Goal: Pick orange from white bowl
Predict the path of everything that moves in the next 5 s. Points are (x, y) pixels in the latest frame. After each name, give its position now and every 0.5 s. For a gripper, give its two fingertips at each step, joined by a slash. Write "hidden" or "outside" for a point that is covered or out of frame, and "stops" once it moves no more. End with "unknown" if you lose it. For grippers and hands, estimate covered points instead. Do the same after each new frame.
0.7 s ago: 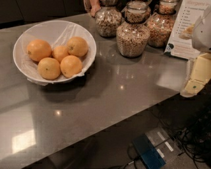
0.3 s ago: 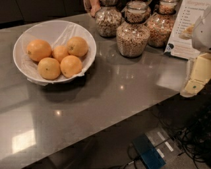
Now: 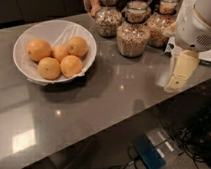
robot gripper: (168, 90)/(164, 33) (142, 83)/(134, 25) (128, 76)/(118, 18) (119, 68)/(107, 11) (107, 59)/(93, 6) (106, 52)/(92, 2) (102, 51)/(89, 4) (97, 53)/(84, 8) (94, 54)/(80, 10) (91, 55)/(77, 11) (87, 55)/(74, 15)

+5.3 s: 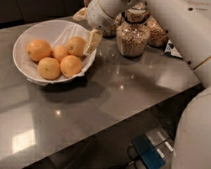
robot gripper: (85, 54)/(74, 18) (81, 49)/(75, 25) (82, 51)/(74, 25) (82, 52)/(74, 25) (81, 53)/(73, 28) (81, 56)/(71, 32) (80, 58)/(70, 36) (80, 59)/(70, 37) (79, 57)/(71, 37) stops

